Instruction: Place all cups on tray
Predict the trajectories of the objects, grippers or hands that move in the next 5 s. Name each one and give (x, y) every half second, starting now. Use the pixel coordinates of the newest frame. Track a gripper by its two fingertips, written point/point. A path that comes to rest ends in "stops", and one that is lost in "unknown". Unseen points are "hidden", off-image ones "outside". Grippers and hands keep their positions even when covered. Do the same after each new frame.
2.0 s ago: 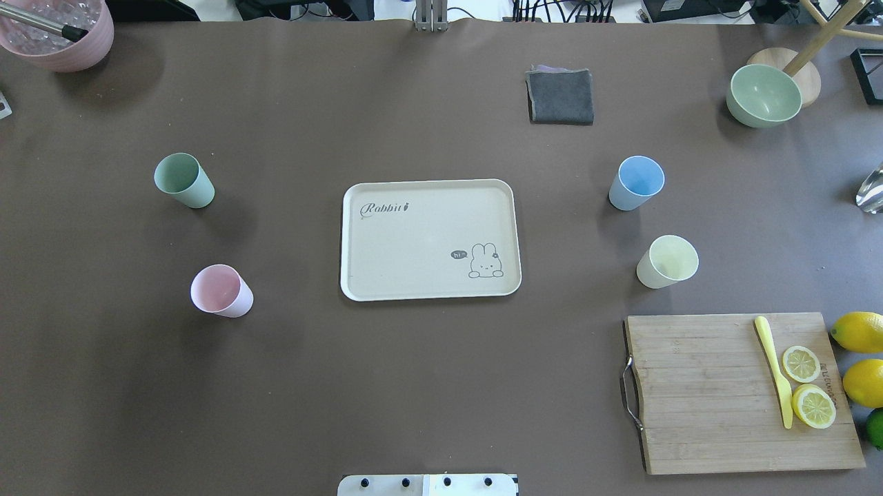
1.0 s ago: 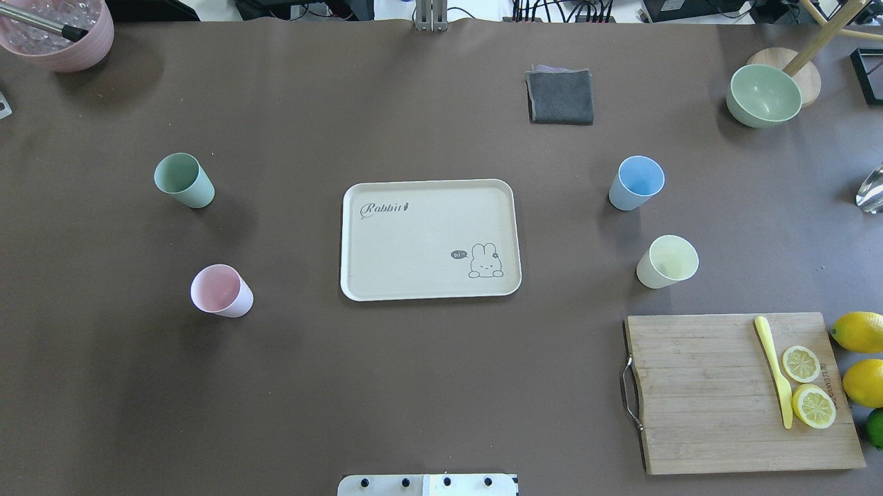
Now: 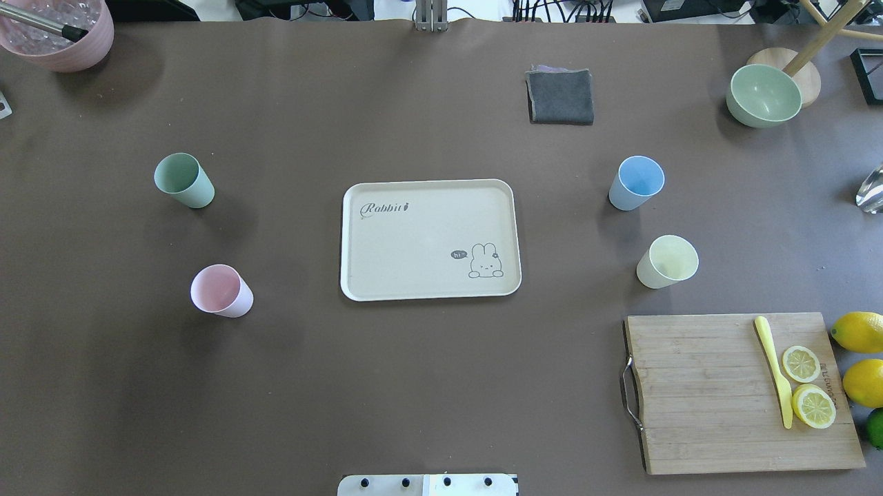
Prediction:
pink cup: (222, 291) (222, 291) (222, 291) (222, 291) (222, 291) (222, 291) (222, 291) (222, 291) (230, 284) (249, 266) (268, 249)
robot's left gripper: outside outside outside outside outside (72, 208)/(130, 205) (136, 264)/(192, 262) (168, 280)/(221, 280) (183, 287)/(218, 287) (205, 287)/(207, 287) (242, 250)/(244, 250)

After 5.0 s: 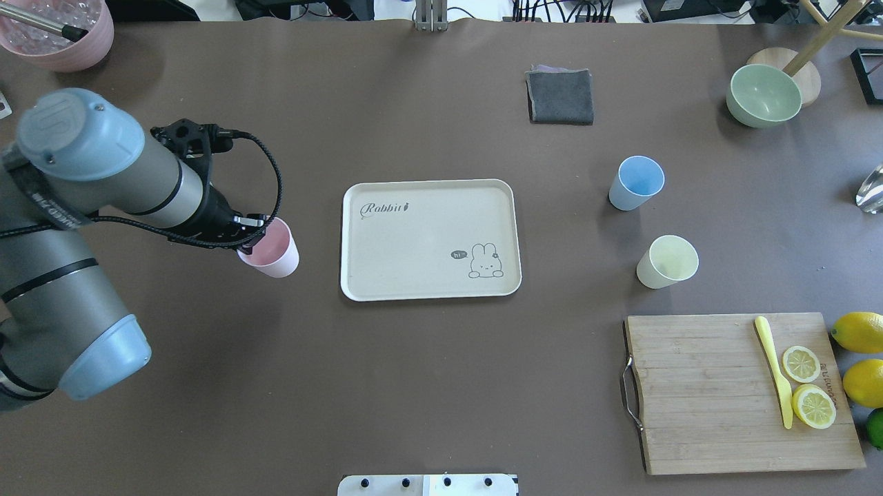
pink cup: (269, 248) (327, 228) (361, 245) (373, 252) (385, 260) stops
pale yellow cup: (668, 262) (668, 262) (668, 262) (668, 262) (668, 262) (668, 262) (668, 262) (664, 262) (638, 250) (596, 242) (549, 247)
robot's left gripper: (246, 248)/(248, 248) (303, 225)/(305, 225) (340, 248)/(342, 248) (364, 264)/(366, 264) (349, 256)/(385, 251) (332, 241)/(386, 233) (331, 239)/(385, 230) (312, 212)/(368, 204) (252, 146)/(311, 142) (165, 98)/(225, 106) (108, 96)/(165, 112)
robot's right gripper: outside (835, 176)/outside (745, 194)/(799, 200) (728, 198)/(781, 204) (693, 206)/(746, 213) (670, 242)/(723, 246) (678, 266)/(727, 269) (681, 271)/(694, 271) (664, 260)/(666, 260) (602, 243)/(604, 243) (517, 242)/(519, 243)

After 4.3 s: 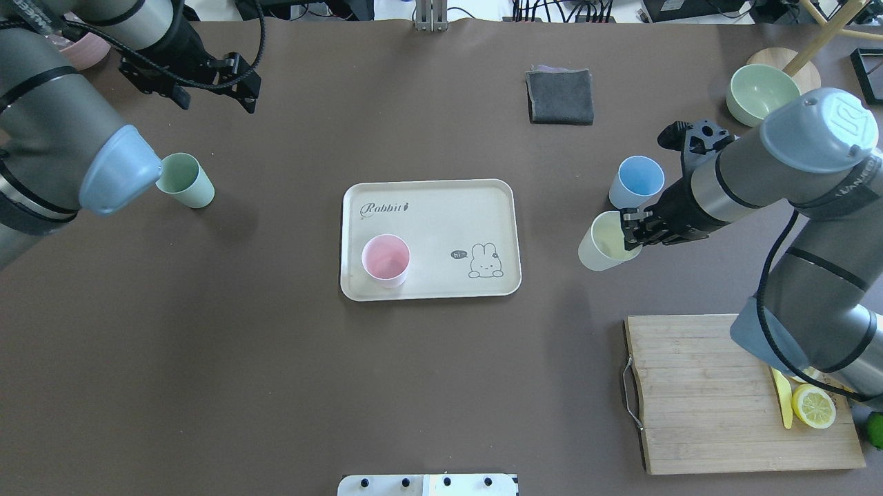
pale yellow cup: (610, 241) (563, 246) (516, 250) (483, 253) stops
green cup: (185, 180) (185, 180) (185, 180) (185, 180) (185, 180) (185, 180) (190, 177) (205, 168) (264, 152) (313, 147) (339, 169)
robot's left gripper: (190, 104)/(251, 109) (117, 95)/(175, 110) (105, 100)/(159, 116) (100, 107)/(153, 123) (94, 130)/(143, 146) (135, 159)/(180, 173) (160, 170)/(183, 178) (178, 160)/(180, 160) (227, 123)/(229, 123) (312, 155)/(313, 155) (328, 173)/(330, 173)
robot's right gripper: (626, 244)/(628, 245) (536, 243)/(538, 244) (500, 247)/(503, 247) (496, 249)/(508, 251) (493, 203)/(540, 215) (523, 166)/(580, 184) (569, 130)/(628, 149) (643, 124)/(702, 136) (679, 150)/(737, 154) (668, 158)/(720, 160) (649, 177)/(700, 178)

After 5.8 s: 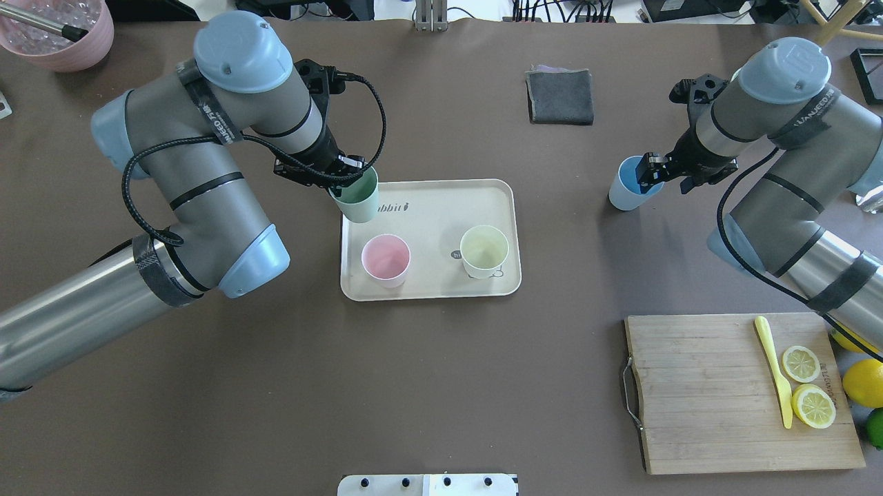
green cup: (355, 194) (361, 203) (367, 211) stops
blue cup: (636, 183) (635, 185) (633, 185) (627, 172) (589, 162) (549, 165) (503, 182) (488, 190) (486, 194) stops
robot's left gripper: (336, 191)/(337, 191) (344, 209)/(346, 209) (350, 209)/(353, 209) (345, 203)/(365, 205) (321, 177)/(370, 180) (283, 146)/(334, 150) (229, 132)/(280, 139) (201, 128)/(252, 135) (185, 125)/(237, 132) (135, 120)/(188, 128) (29, 110)/(85, 121)
robot's right gripper: (642, 188)/(683, 188) (654, 189)/(656, 189) (651, 186)/(653, 186) (650, 175)/(652, 175) (606, 158)/(608, 158) (559, 171)/(561, 171) (518, 185)/(520, 185) (502, 196)/(505, 196) (481, 183)/(512, 188) (488, 129)/(541, 144) (619, 113)/(671, 126)

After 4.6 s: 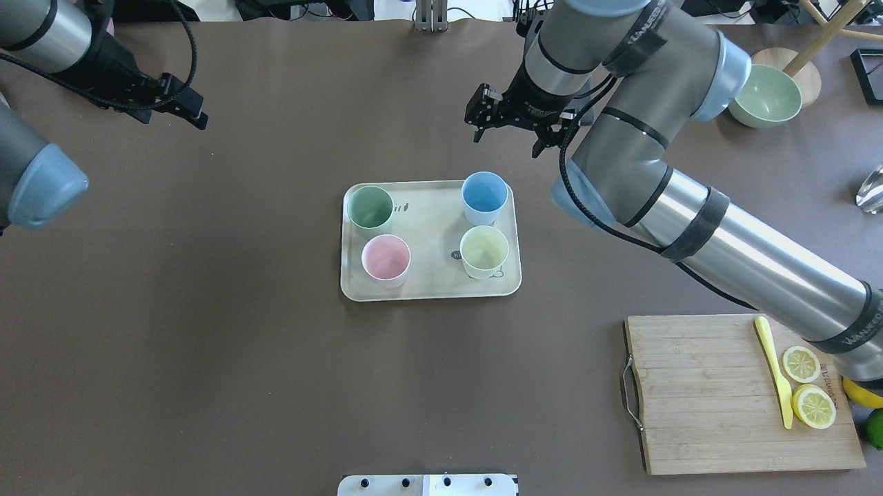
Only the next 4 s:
robot's left gripper: (110, 122)/(162, 132) (4, 107)/(61, 117) outside outside outside outside stops
robot's right gripper: (506, 120)/(559, 135) (658, 118)/(711, 130) (842, 154)/outside outside outside outside outside stops

